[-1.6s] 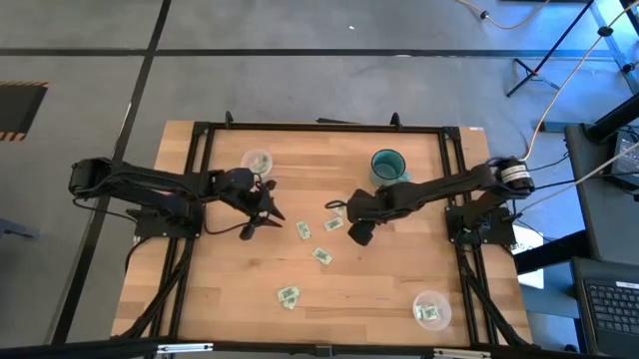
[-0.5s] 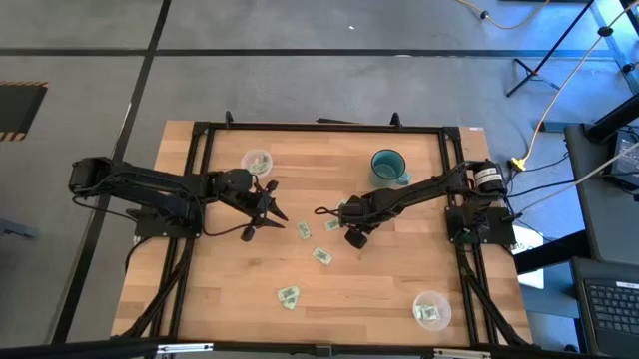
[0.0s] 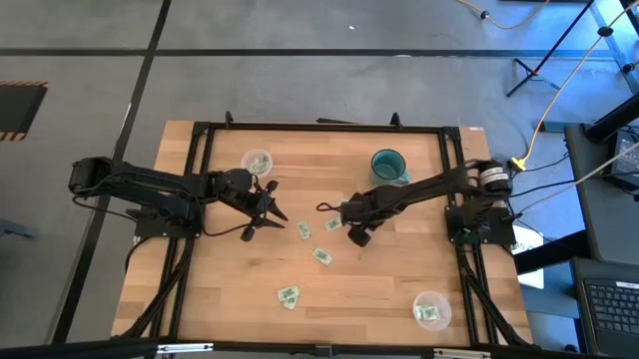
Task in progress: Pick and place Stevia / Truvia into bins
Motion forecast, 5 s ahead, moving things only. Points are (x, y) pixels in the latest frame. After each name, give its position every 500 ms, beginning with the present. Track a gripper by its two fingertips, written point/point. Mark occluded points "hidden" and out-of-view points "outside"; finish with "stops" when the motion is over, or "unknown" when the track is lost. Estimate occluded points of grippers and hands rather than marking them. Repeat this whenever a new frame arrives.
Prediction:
robot's left gripper: (288, 221)/(285, 227) (286, 222)/(283, 228) (288, 212)/(287, 218) (288, 212)/(287, 218) (288, 212)/(287, 218) (296, 225)/(293, 231) (306, 227)/(304, 233) (304, 231)/(302, 234) (297, 229)/(297, 229) (276, 186)/(276, 186) (259, 160)/(259, 160)
robot's right gripper: (369, 222)/(370, 222) (403, 276)/(403, 276) (432, 310)/(432, 310) (433, 311)/(434, 311) (431, 311)/(436, 310) (427, 309)/(433, 307) stops

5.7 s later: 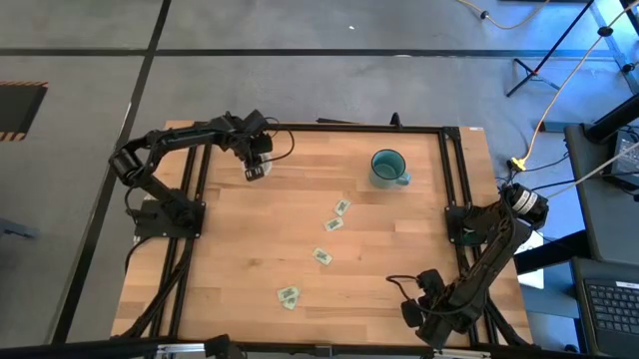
green and white sweetener packet: (321, 256) (321, 256) (321, 256) hidden hidden hidden hidden hidden hidden (421, 306) (421, 304)
robot's left gripper: (258, 161)/(259, 164) (262, 157)/(263, 162) (279, 187)/(276, 193) (282, 220)/(278, 225) stops
robot's right gripper: (429, 307)/(435, 305) (428, 305)/(434, 303) (386, 258)/(391, 254) (342, 237)/(345, 232) (328, 254)/(328, 248) (324, 259)/(324, 256) (326, 257)/(326, 257) (359, 276)/(359, 276) (414, 307)/(414, 307) (429, 311)/(429, 311) (430, 313)/(435, 311)

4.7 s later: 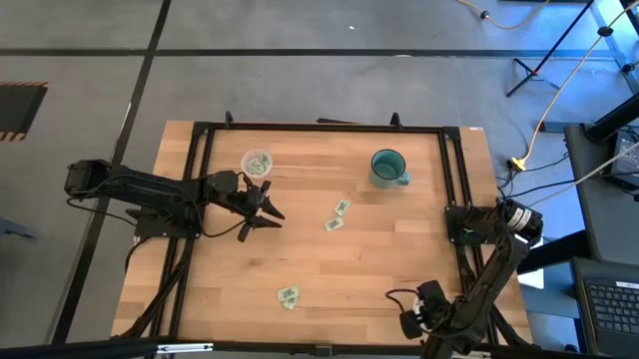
green and white sweetener packet: (333, 223) (333, 223) (333, 223) hidden hidden hidden (332, 224) (340, 234) (355, 248) hidden (427, 301)
robot's right gripper: (428, 312)/(429, 311) (429, 305)/(436, 303) (384, 254)/(390, 248) (337, 228)/(340, 221) (334, 224)/(336, 217) (339, 226)/(340, 220) (338, 225)/(338, 224) (335, 228)/(335, 228) (381, 268)/(381, 268) (428, 305)/(428, 305) (432, 312)/(433, 312)

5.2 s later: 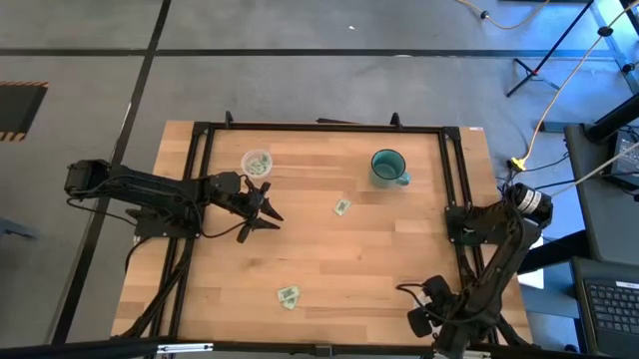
green and white sweetener packet: (341, 207) (341, 207) (341, 207) (341, 207) hidden hidden hidden hidden hidden hidden (424, 301)
robot's right gripper: (431, 312)/(433, 311) (417, 305)/(422, 302) (380, 256)/(383, 252) (342, 212)/(344, 208) (337, 201)/(340, 193) (342, 206)/(346, 199) (344, 206)/(346, 202) (346, 205)/(346, 205) (386, 236)/(386, 236) (424, 287)/(424, 287) (434, 316)/(435, 316)

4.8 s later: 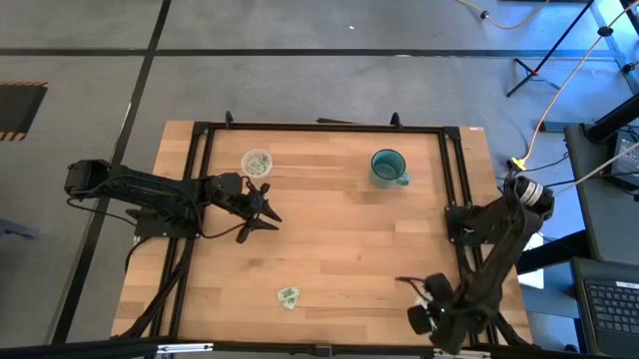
robot's left gripper: (282, 222)/(279, 229) (283, 221)/(281, 228) (283, 221)/(281, 228) (288, 217)/(285, 224) (289, 231)/(285, 239) (296, 274)/(293, 280) (292, 292)/(290, 297) (286, 293)/(284, 298) (284, 293)/(284, 294) (285, 288)/(285, 288) (272, 216)/(272, 216)
robot's right gripper: (434, 314)/(434, 314) (434, 314)/(435, 314) (428, 312)/(436, 308) (381, 251)/(385, 242) (348, 236)/(347, 227) (363, 238)/(362, 229) (379, 237)/(377, 228) (377, 233)/(376, 224) stops

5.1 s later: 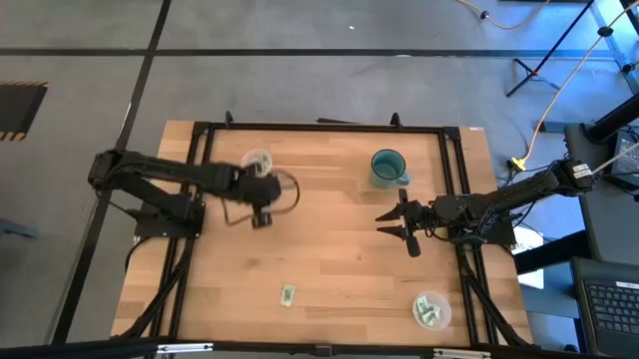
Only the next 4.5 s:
robot's left gripper: (270, 200)/(270, 201) (258, 165)/(258, 165) (258, 159)/(258, 160) (257, 165)/(257, 165) (261, 160)/(264, 164) (292, 224)/(290, 230) (298, 286)/(294, 293) (293, 296)/(290, 301) stops

